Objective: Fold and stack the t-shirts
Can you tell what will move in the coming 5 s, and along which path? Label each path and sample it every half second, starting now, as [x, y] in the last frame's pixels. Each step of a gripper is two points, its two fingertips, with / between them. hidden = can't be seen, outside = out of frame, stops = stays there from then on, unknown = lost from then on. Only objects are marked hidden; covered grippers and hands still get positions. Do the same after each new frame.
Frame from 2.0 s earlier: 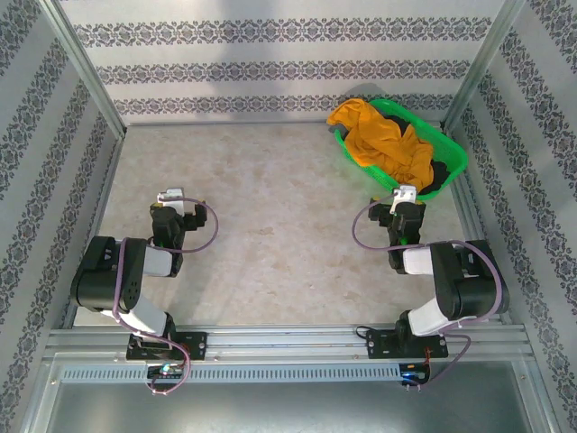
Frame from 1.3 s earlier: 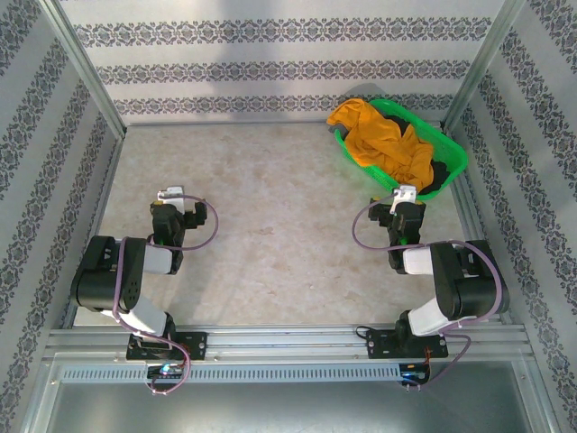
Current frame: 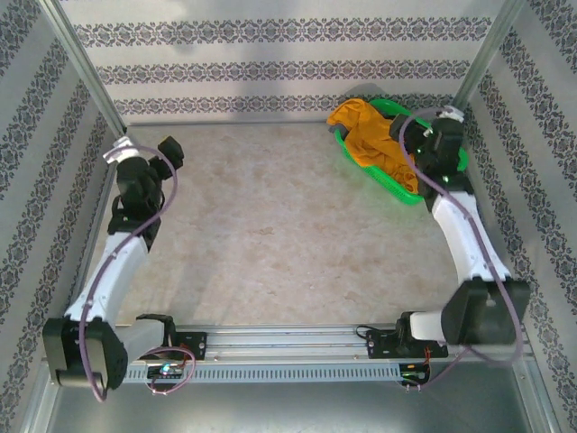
orange t-shirt: [383, 144] [383, 144] [382, 144] [380, 144] [380, 144] [379, 143] [377, 141] [385, 127] [349, 145] [272, 145] [253, 183]
robot's left gripper: [142, 159]/[170, 141] [226, 176]/[251, 167] [244, 189]/[266, 182] [242, 193]/[262, 186] [244, 194]/[263, 187] [243, 198]/[262, 191] [243, 199]/[262, 191] [238, 198]/[258, 191] [220, 201]/[242, 192] [192, 206]/[216, 195] [181, 216]/[205, 203]
robot's right gripper: [401, 120]/[427, 135] [411, 146]/[434, 163] [410, 164]/[427, 175] [413, 156]/[422, 162] [410, 159]/[428, 171] [411, 173]/[420, 179] [414, 158]/[414, 158] [420, 97]/[420, 98] [343, 73]/[344, 74] [266, 86]/[266, 86] [268, 159]/[270, 159]

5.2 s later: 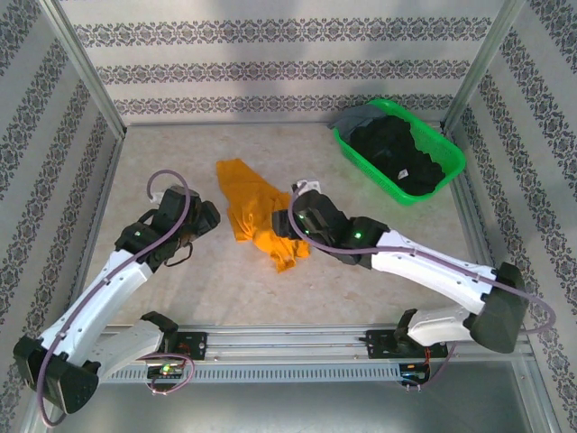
orange t-shirt: [262, 215] [266, 222] [262, 214] [258, 206] [254, 203] [257, 209] [265, 212] [265, 212] [265, 212] [260, 214] [244, 228]
robot's left gripper: [188, 226]/[211, 213] [231, 248]/[251, 231] [262, 240]/[262, 240] [235, 223]/[235, 223] [196, 181]/[197, 181] [206, 170]/[215, 163] [243, 247]/[256, 235] [267, 265]/[273, 251] [270, 265]/[272, 256] [255, 257]/[255, 257] [184, 253]/[185, 253]
robot's right gripper: [277, 215]/[299, 212] [314, 200]/[334, 204] [290, 209]/[298, 211] [301, 202]/[302, 202] [316, 168]/[317, 168] [321, 189]/[322, 189] [332, 200]/[346, 205] [336, 206]/[350, 211] [338, 207]/[352, 212] [339, 208]/[353, 213] [332, 211]/[346, 217]

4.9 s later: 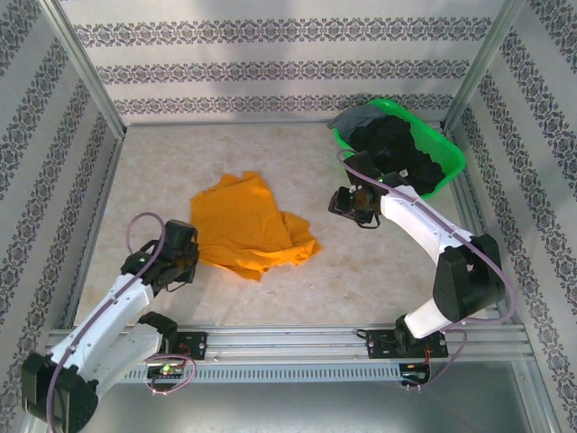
orange t-shirt: [245, 227] [239, 230] [243, 229] [258, 223] [262, 227] [265, 228] [265, 228] [265, 228] [263, 229] [253, 211] [238, 202]
robot's left gripper: [194, 257]/[194, 256] [181, 253]/[181, 253] [175, 246]/[175, 246] [164, 232]/[165, 232] [172, 231]/[173, 231] [174, 235]/[174, 234] [174, 234]/[174, 234] [174, 235]/[174, 235] [174, 235]/[174, 235] [163, 224]/[163, 224] [104, 203]/[104, 203]
robot's right gripper: [335, 209]/[349, 215] [289, 239]/[303, 241] [309, 215]/[309, 215] [342, 185]/[342, 185] [339, 205]/[355, 212] [352, 232]/[370, 237] [347, 235]/[363, 237] [353, 235]/[373, 239] [357, 237]/[357, 237] [359, 174]/[360, 175] [398, 149]/[399, 149]

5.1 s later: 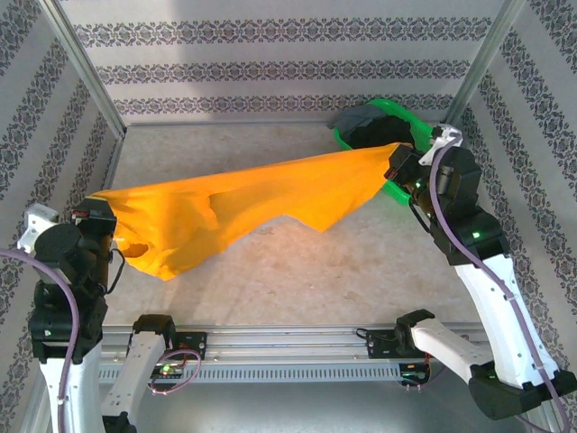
orange t-shirt: [234, 200] [258, 222] [216, 123] [229, 155] [237, 193] [237, 193] [237, 193] [236, 194] [236, 194] [237, 196] [242, 204]
robot's left gripper: [98, 198]/[98, 198] [141, 181]/[141, 180] [73, 72]/[73, 72] [119, 198]/[120, 190] [159, 275]/[164, 256] [204, 302]/[213, 287] [207, 299]/[207, 298] [192, 296]/[192, 296] [189, 295]/[189, 295] [186, 294]/[186, 293] [182, 296]/[182, 295]
robot's right gripper: [398, 148]/[398, 149] [328, 123]/[328, 123] [347, 40]/[348, 40] [350, 161]/[353, 164] [346, 202]/[360, 211] [343, 206]/[357, 214] [349, 206]/[363, 213] [355, 210]/[365, 216] [357, 210]/[364, 214] [360, 214]/[361, 214] [368, 240]/[369, 240]

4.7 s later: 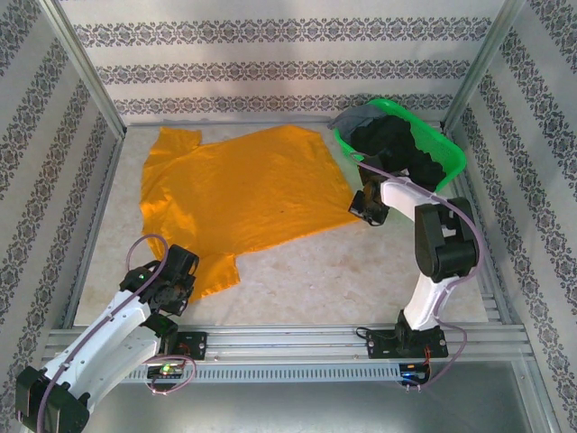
orange t-shirt: [237, 197] [245, 208] [246, 204] [246, 198] [247, 192] stops
robot's left gripper: [185, 293]/[185, 293] [182, 291]/[182, 291] [176, 251]/[177, 250] [175, 213]/[175, 213] [168, 194]/[168, 194] [171, 185]/[171, 185] [170, 184]/[170, 184] [166, 187]/[173, 178] [152, 231]/[160, 217] [158, 244]/[162, 233] [157, 232]/[157, 231]
robot's right gripper: [363, 217]/[364, 217] [368, 252]/[368, 252] [366, 238]/[366, 238] [361, 213]/[362, 213] [357, 198]/[358, 198] [356, 195]/[357, 195] [354, 191]/[354, 192] [352, 182]/[359, 189] [359, 203]/[372, 214] [352, 215]/[364, 224] [354, 215]/[357, 217]

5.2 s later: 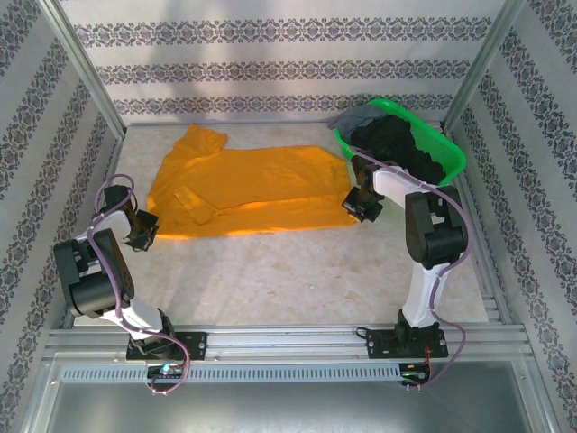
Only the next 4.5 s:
orange t-shirt: [246, 188] [245, 216] [246, 233] stops
robot's left gripper: [155, 233]/[155, 233] [144, 261]/[144, 261] [139, 288]/[144, 271] [190, 276]/[197, 258] [200, 268]/[202, 262] [215, 238]/[215, 238] [226, 235]/[226, 235] [218, 227]/[232, 220] [184, 187]/[191, 178] [185, 208]/[191, 200]
robot's right gripper: [356, 218]/[357, 218] [363, 247]/[363, 247] [362, 258]/[373, 264] [310, 226]/[325, 233] [305, 221]/[319, 228] [311, 217]/[323, 224] [311, 217]/[323, 224] [317, 216]/[328, 223] [316, 192]/[326, 199] [318, 216]/[328, 223]

